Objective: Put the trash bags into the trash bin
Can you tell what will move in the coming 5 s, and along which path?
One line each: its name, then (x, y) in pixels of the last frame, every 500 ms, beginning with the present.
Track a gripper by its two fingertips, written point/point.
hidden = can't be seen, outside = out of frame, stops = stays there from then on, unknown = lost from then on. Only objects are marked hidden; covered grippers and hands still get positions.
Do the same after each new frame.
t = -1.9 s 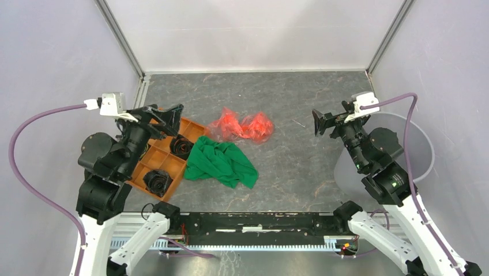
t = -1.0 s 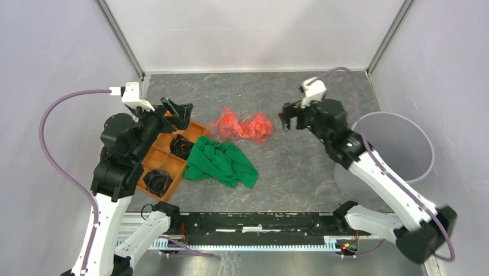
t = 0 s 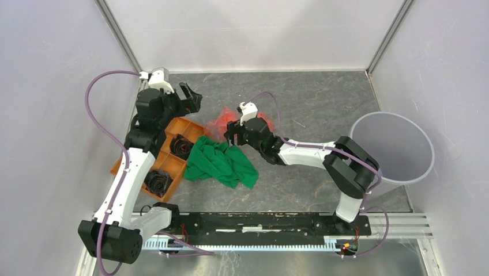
red plastic trash bag: (241, 127) (238, 126) (241, 126) (254, 132) (259, 137) (260, 140) (261, 142) (259, 143) stops
robot's left gripper: (180, 99)/(200, 96) (190, 104)/(208, 100) (197, 110)/(214, 106) (209, 118)/(224, 113) (219, 133)/(234, 133) (231, 149)/(247, 148) (238, 148)/(247, 147) (244, 145)/(244, 145) (243, 144)/(243, 144) (245, 141)/(245, 141) (239, 141)/(239, 141)
robot's right gripper: (226, 133)/(241, 127) (227, 124)/(236, 121) (246, 127)/(246, 127) (259, 125)/(259, 125) (264, 124)/(264, 124) (265, 128)/(265, 128) (266, 129)/(266, 129) (267, 136)/(272, 133) (263, 155)/(279, 142) (250, 149)/(263, 141) (267, 139)/(267, 139)

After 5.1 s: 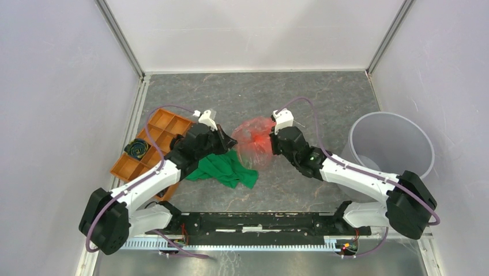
red plastic trash bag: (256, 142) (268, 86) (263, 71) (253, 80) (251, 113) (251, 132) (251, 130) (258, 140) (256, 140) (254, 142) (252, 144)
robot's left gripper: (236, 141)/(236, 141) (258, 60)/(258, 60) (224, 145)/(224, 145) (206, 77)/(206, 77) (214, 129)/(214, 129) (215, 136)/(215, 136) (218, 106)/(218, 106) (231, 119)/(231, 119) (235, 125)/(235, 125) (227, 127)/(234, 129) (219, 144)/(234, 150)
robot's right gripper: (272, 138)/(272, 138) (283, 64)/(283, 64) (281, 140)/(281, 140) (307, 80)/(307, 80) (288, 133)/(288, 133) (288, 137)/(288, 137) (295, 128)/(296, 128) (281, 131)/(300, 113) (245, 147)/(256, 128) (248, 130)/(248, 130) (256, 117)/(256, 117)

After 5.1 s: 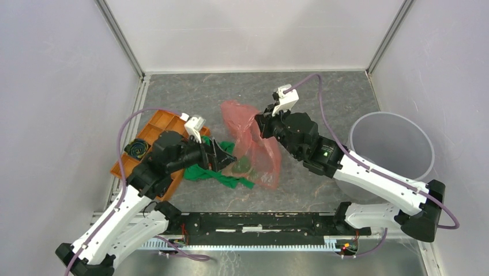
red plastic trash bag: (252, 145) (251, 146) (251, 148) (258, 150) (257, 144) (245, 144) (239, 142) (240, 141) (224, 134) (221, 129) (223, 127)
grey trash bin: (385, 156) (385, 156) (385, 156) (385, 156) (385, 156) (385, 156) (384, 156) (341, 130) (297, 131) (291, 132) (291, 132)
robot's left gripper: (221, 152)/(236, 157) (227, 158)/(240, 163) (225, 141)/(225, 141) (233, 117)/(233, 117) (222, 105)/(222, 105) (212, 101)/(212, 101) (213, 103)/(213, 103) (212, 97)/(212, 97) (201, 85)/(201, 85) (212, 75)/(212, 75) (219, 71)/(219, 71)
robot's right gripper: (255, 114)/(255, 114) (255, 108)/(255, 108) (284, 113)/(285, 112) (291, 127)/(310, 118) (331, 132)/(354, 129) (335, 138)/(356, 140) (348, 136)/(359, 137) (302, 129)/(305, 128) (266, 145)/(268, 143) (257, 134)/(273, 118) (227, 132)/(244, 112)

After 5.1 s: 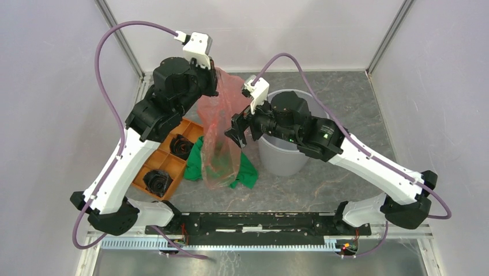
red plastic trash bag: (223, 127) (225, 123) (222, 120) (223, 117) (221, 113) (214, 102) (259, 77) (304, 53) (308, 81) (281, 98) (272, 110)
robot's left gripper: (220, 72)/(220, 72) (210, 72)/(210, 72) (178, 82)/(206, 82) (184, 126)/(208, 122) (179, 146)/(198, 134) (184, 94)/(184, 94) (188, 30)/(188, 30) (271, 44)/(271, 44) (265, 56)/(265, 56) (242, 63)/(242, 63) (244, 81)/(244, 81)
robot's right gripper: (226, 131)/(243, 113) (234, 108)/(234, 108) (238, 76)/(238, 76) (236, 70)/(236, 70) (235, 61)/(235, 61) (236, 60)/(236, 60) (326, 46)/(326, 46) (365, 56)/(365, 56) (379, 59)/(379, 59) (311, 67)/(311, 67) (279, 90)/(281, 88)

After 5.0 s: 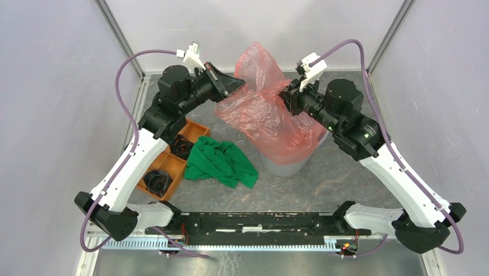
red plastic trash bag: (272, 110) (281, 105) (278, 95) (278, 95) (274, 95) (270, 100) (268, 107) (275, 112) stops
robot's left gripper: (244, 81)/(244, 81) (260, 68)/(260, 68) (243, 64)/(243, 64) (244, 65)/(244, 65) (246, 71)/(246, 71) (248, 81)/(248, 81) (242, 87)/(242, 87) (252, 92)/(252, 92) (256, 96)/(256, 96) stops
robot's right gripper: (278, 90)/(281, 88) (302, 71)/(306, 69) (308, 93)/(337, 79) (291, 129)/(312, 112) (281, 129)/(298, 118) (267, 140)/(282, 129) (268, 139)/(284, 126) (287, 118)/(310, 106) (265, 98)/(278, 96) (280, 93)/(283, 93) (262, 96)/(280, 93)

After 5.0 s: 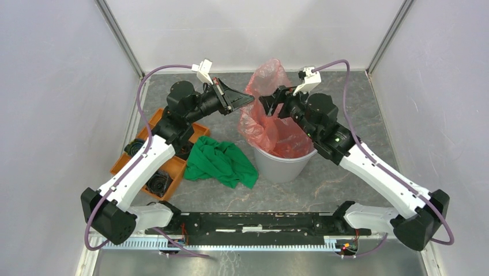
red plastic trash bag: (275, 113) (277, 114) (285, 122) (285, 124) (282, 117) (281, 117) (282, 118) (283, 121) (287, 122) (290, 119) (292, 120)
robot's left gripper: (254, 97)/(254, 97) (251, 99)/(251, 99) (257, 106)/(257, 106) (248, 101)/(248, 101) (248, 92)/(248, 92) (251, 93)/(251, 93) (252, 93)/(252, 93) (256, 96)/(256, 96) (268, 97)/(268, 97) (271, 91)/(271, 91) (257, 104)/(257, 104)
robot's right gripper: (262, 96)/(279, 93) (289, 88)/(289, 88) (333, 101)/(333, 101) (342, 108)/(342, 108) (338, 88)/(338, 88) (321, 97)/(346, 90) (271, 127)/(289, 124) (272, 112)/(289, 112) (280, 115)/(298, 114) (287, 122)/(289, 122) (307, 131)/(307, 131)

